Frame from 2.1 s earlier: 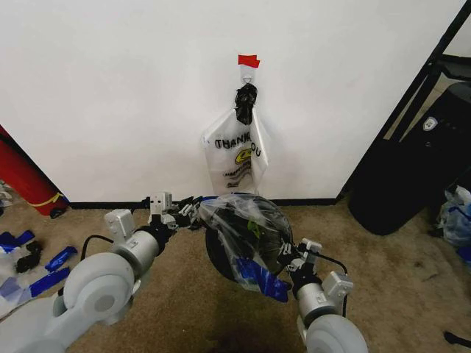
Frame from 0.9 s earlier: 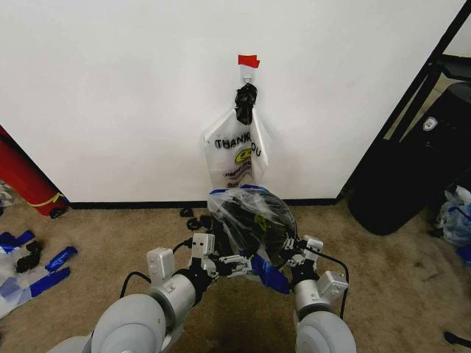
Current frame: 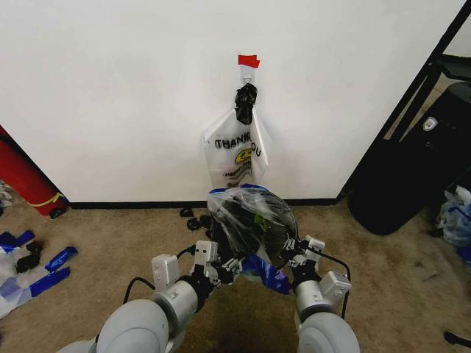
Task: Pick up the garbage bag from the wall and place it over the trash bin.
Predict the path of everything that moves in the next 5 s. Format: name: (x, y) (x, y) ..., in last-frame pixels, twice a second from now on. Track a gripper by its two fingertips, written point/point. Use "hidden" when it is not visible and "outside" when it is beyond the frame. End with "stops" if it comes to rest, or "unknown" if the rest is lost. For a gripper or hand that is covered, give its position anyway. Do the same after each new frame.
robot's left gripper: (235, 251)/(246, 252) (238, 249)/(238, 249) (224, 250)/(224, 250) (216, 253)/(216, 253) (210, 242)/(210, 242) (203, 245)/(214, 246) (177, 243)/(205, 243) (192, 222)/(218, 215) (189, 198)/(211, 187) (200, 201)/(214, 195) (208, 200)/(208, 200)

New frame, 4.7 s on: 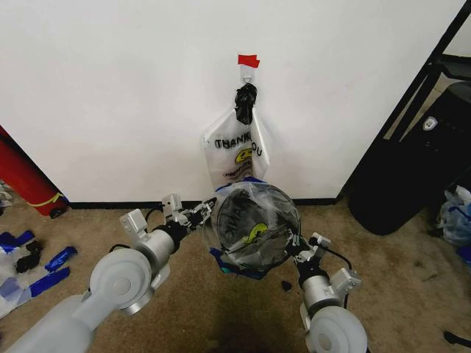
robot's left gripper: (205, 202)/(214, 198) (210, 200)/(210, 200) (214, 202)/(214, 202) (204, 201)/(211, 199) (175, 199)/(197, 197) (218, 213)/(248, 215) (233, 227)/(262, 231) (248, 226)/(260, 229) (257, 232)/(258, 232) (261, 229)/(261, 229) (263, 223)/(264, 223)

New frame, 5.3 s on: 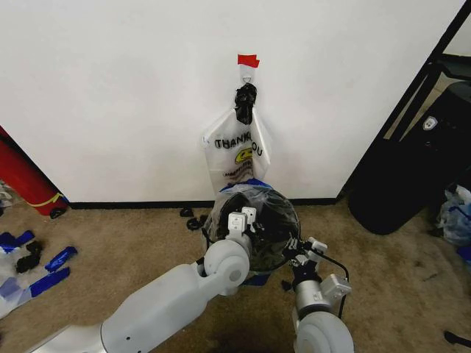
robot's left gripper: (257, 220)/(257, 220) (250, 222)/(250, 222) (258, 220)/(258, 220) (258, 220)/(258, 220) (251, 223)/(251, 223) (259, 224)/(259, 224) (256, 219)/(257, 219) (223, 209)/(240, 210) (201, 256)/(231, 257) (211, 263)/(239, 264) (212, 255)/(232, 255)
robot's right gripper: (291, 226)/(291, 226) (291, 225)/(291, 225) (288, 226)/(288, 226) (285, 229)/(285, 228) (282, 230)/(282, 230) (285, 231)/(285, 231) (284, 235)/(284, 235) (283, 238)/(283, 238) stops

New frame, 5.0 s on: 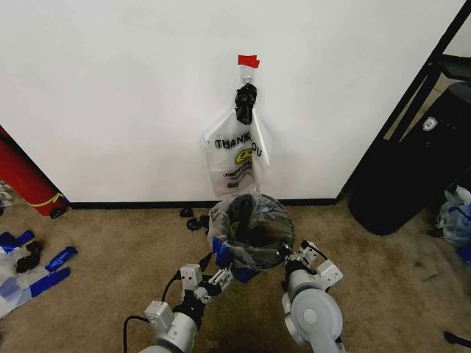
robot's left gripper: (212, 255)/(232, 255) (219, 256)/(223, 256) (213, 253)/(213, 253) (217, 250)/(217, 250) (214, 244)/(214, 244) (208, 246)/(211, 245) (197, 254)/(216, 257) (184, 256)/(216, 261) (188, 259)/(217, 262) (192, 251)/(219, 253) (182, 255)/(210, 260)

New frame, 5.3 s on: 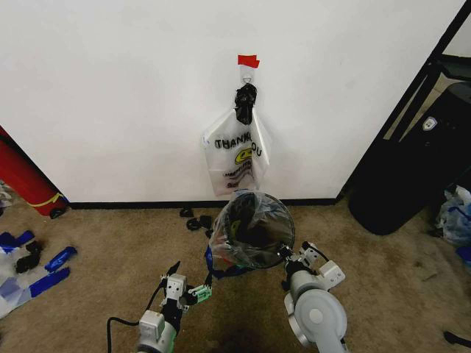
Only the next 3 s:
clear plastic bag with blue handles: (249, 234) (244, 239) (239, 244) (231, 250) (224, 255) (220, 258) (218, 259)
black mesh trash bin: (256, 231) (251, 235) (246, 240) (239, 245) (230, 248) (223, 250) (222, 251)
robot's left gripper: (182, 262)/(211, 268) (174, 267)/(203, 272) (154, 255)/(184, 253) (118, 227)/(152, 220) (113, 230)/(147, 221) (118, 233)/(151, 223) (119, 230)/(154, 222)
robot's right gripper: (281, 242)/(281, 242) (282, 241)/(282, 241) (278, 243)/(277, 243) (265, 254)/(265, 254) (262, 255)/(257, 250) (274, 254)/(255, 244) (289, 231)/(262, 230)

